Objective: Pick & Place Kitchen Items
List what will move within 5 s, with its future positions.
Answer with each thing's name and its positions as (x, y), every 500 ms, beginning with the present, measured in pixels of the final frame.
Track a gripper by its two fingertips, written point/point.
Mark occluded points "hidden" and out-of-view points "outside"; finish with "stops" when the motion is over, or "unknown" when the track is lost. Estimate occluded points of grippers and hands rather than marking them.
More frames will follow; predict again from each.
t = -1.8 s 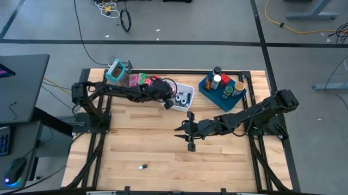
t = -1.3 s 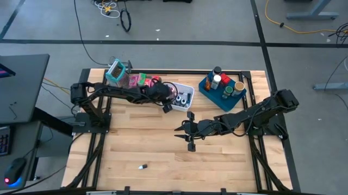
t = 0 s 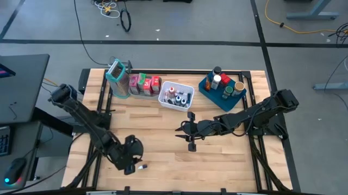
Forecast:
small bottle with black cap: (143, 167) (143, 167) (143, 167) (148, 156) (156, 133) (166, 106) (171, 98) stops
robot's left gripper: (142, 155)/(142, 160) (141, 157)/(141, 163) (142, 163)/(140, 171) (144, 160)/(143, 166) (155, 134)/(156, 136) (167, 104)/(168, 107) (169, 95)/(170, 99) (169, 94)/(171, 99) (139, 90)/(141, 95) (126, 97)/(126, 102) (129, 103)/(129, 108)
robot's right gripper: (175, 136)/(175, 131) (175, 136)/(175, 131) (175, 136)/(175, 131) (175, 136)/(175, 131) (175, 136)/(175, 131) (176, 136)/(176, 131) (177, 136)/(177, 131) (178, 134)/(178, 129) (192, 127)/(192, 122) (206, 124)/(205, 119) (217, 122)/(217, 117)

